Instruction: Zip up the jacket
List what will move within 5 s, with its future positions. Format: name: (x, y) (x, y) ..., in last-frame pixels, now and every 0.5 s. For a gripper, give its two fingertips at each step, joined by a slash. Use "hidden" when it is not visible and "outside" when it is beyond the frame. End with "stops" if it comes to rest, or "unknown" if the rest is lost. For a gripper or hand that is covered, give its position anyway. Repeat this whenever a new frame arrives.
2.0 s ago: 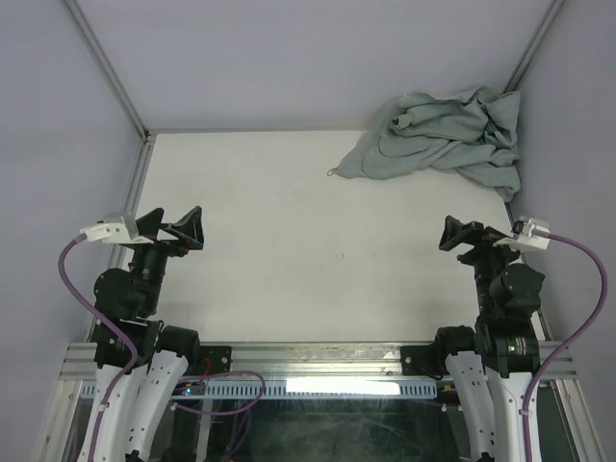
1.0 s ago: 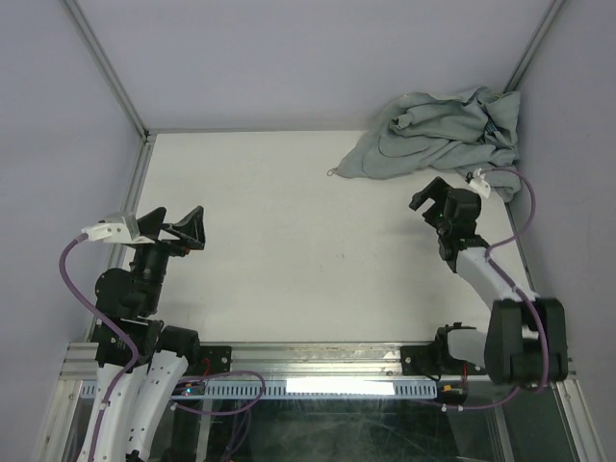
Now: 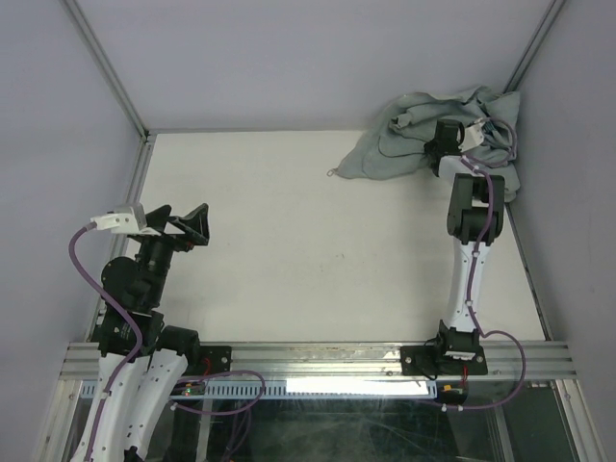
grey zip jacket: (445, 138) (350, 158) (285, 162) (328, 199) (329, 199) (329, 199) (332, 197) (345, 179) (359, 182) stops
robot's left gripper: (168, 205)/(204, 203) (166, 205)/(202, 204) (166, 205)/(202, 204) (204, 209)/(233, 207) (225, 226)/(248, 215) (222, 227)/(245, 214) (227, 228)/(248, 217) (256, 236)/(276, 224) (278, 222)/(292, 210) (292, 196)/(301, 185) (303, 189)/(303, 189)
robot's right gripper: (431, 148)/(432, 148) (351, 141)/(352, 142) (309, 130)/(310, 131) (365, 203)/(382, 208) (330, 226)/(352, 214) (292, 253)/(307, 237) (311, 229)/(311, 229) (398, 146)/(398, 146) (404, 166)/(404, 166) (396, 168)/(396, 168) (394, 167)/(394, 167)

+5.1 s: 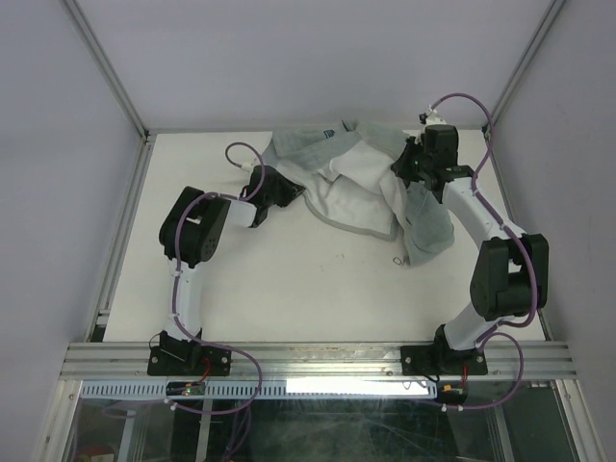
grey zip jacket: (363, 183) (354, 180) (319, 191) (311, 206) (312, 213) (306, 211) (305, 212) (305, 212) (308, 211) (313, 210) (316, 210)
robot's left gripper: (303, 189)/(303, 189) (257, 169)/(257, 169) (186, 119)/(187, 119) (295, 190)/(296, 190) (300, 197)/(320, 199) (221, 199)/(246, 191) (189, 216)/(214, 200) (190, 213)/(202, 195) (202, 220)/(209, 202) (230, 215)/(232, 213) (251, 224)/(251, 224)
robot's right gripper: (394, 167)/(394, 167) (404, 150)/(404, 150) (438, 135)/(438, 135) (363, 165)/(364, 165) (344, 184)/(363, 182) (339, 219)/(359, 216) (324, 242)/(342, 238) (330, 242)/(348, 235) (332, 246)/(349, 238) (331, 246)/(349, 237) (335, 243)/(354, 235)

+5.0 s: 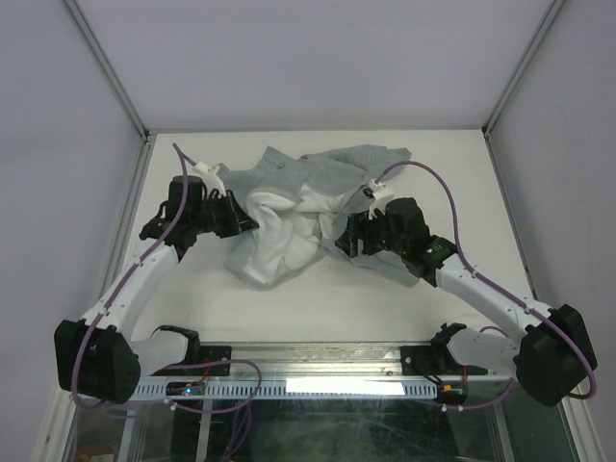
grey zip jacket: (317, 210) (318, 214) (315, 221) (314, 220) (309, 213) (304, 208) (300, 207) stops
robot's left gripper: (257, 225)/(257, 225) (339, 292)/(340, 292) (326, 275)/(344, 282) (297, 237)/(310, 237) (263, 197)/(274, 193) (269, 203)/(287, 199) (280, 245)/(297, 243) (284, 243)/(301, 242) (297, 245)/(310, 243) (293, 251)/(307, 249) (285, 259)/(302, 257)
robot's right gripper: (337, 242)/(356, 234) (358, 234)/(383, 230) (366, 241)/(391, 238) (374, 256)/(399, 256) (352, 271)/(374, 270) (346, 276)/(372, 270) (363, 272)/(371, 269) (336, 248)/(336, 248) (328, 253)/(330, 253) (346, 269)/(356, 269) (346, 276)/(361, 273)

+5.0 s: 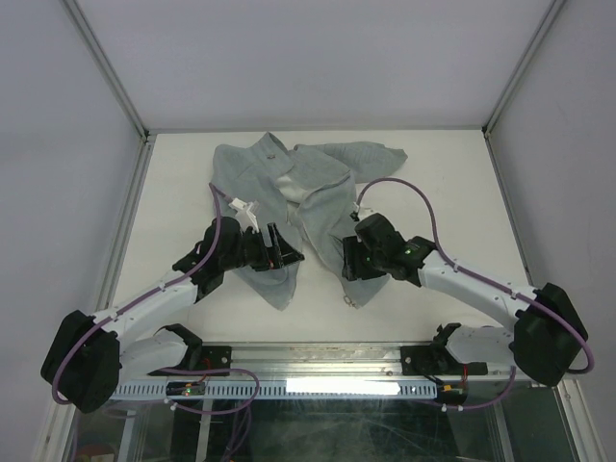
robot's left gripper: (285, 259)/(303, 256) (282, 265)/(300, 263) (282, 266)/(300, 264) (283, 263)/(300, 261) (292, 262)/(306, 259) (301, 263)/(309, 259) (302, 264)/(305, 263) (301, 272)/(312, 276) (300, 246)/(312, 249) (314, 255)/(316, 256) (295, 266)/(305, 268)
robot's right gripper: (345, 273)/(360, 270) (351, 292)/(365, 288) (345, 282)/(349, 280) (327, 275)/(327, 275) (314, 255)/(314, 255) (310, 252)/(310, 252) (314, 248)/(314, 248) (325, 234)/(325, 234) (319, 235)/(319, 235) (319, 233)/(319, 233) (323, 230)/(323, 230)

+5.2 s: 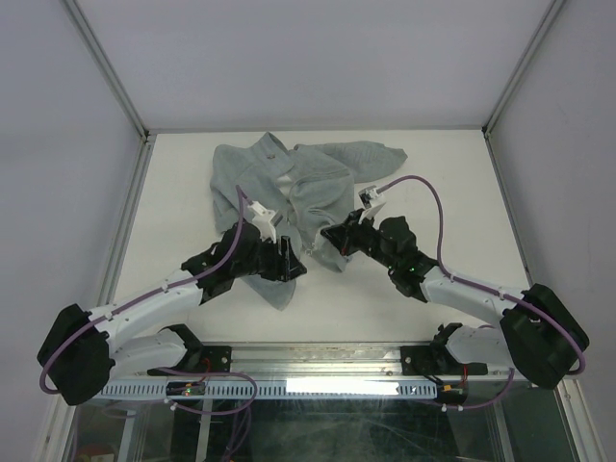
robot's left gripper: (291, 266)/(304, 268) (307, 240)/(318, 242) (316, 246)/(319, 246) (314, 250)/(314, 250) (314, 256)/(314, 256) (314, 258)/(314, 258) (314, 259)/(314, 259) (315, 260)/(315, 260) (299, 247)/(308, 251) (273, 274)/(293, 276) (267, 293)/(282, 296)
robot's right gripper: (323, 229)/(323, 229) (321, 238)/(321, 238) (320, 239)/(320, 239) (319, 241)/(320, 240) (315, 254)/(319, 249) (315, 270)/(317, 261) (314, 266)/(315, 257) (312, 264)/(312, 263) (315, 254)/(315, 254) (324, 254)/(324, 254) (331, 248)/(331, 248)

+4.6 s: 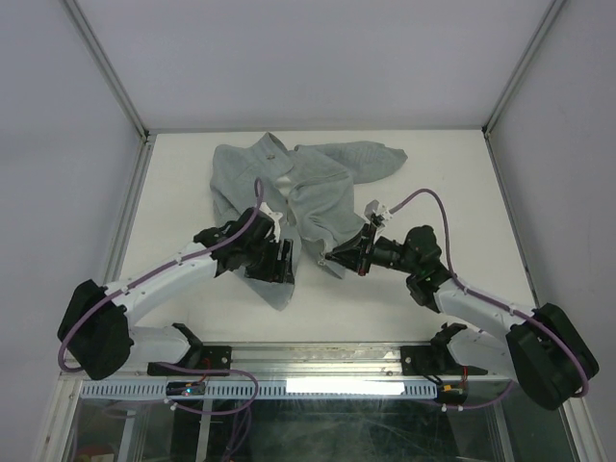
robot's left gripper: (273, 279)/(292, 281) (266, 295)/(282, 298) (269, 297)/(285, 302) (289, 295)/(290, 295) (302, 254)/(302, 254) (299, 243)/(299, 243) (295, 233)/(295, 234) (298, 233)/(298, 233) stops
robot's right gripper: (325, 253)/(325, 253) (331, 247)/(331, 247) (332, 246)/(332, 246) (333, 247)/(333, 247) (335, 249)/(335, 249) (321, 259)/(321, 259) (314, 256)/(314, 256) (312, 253)/(312, 253) stops

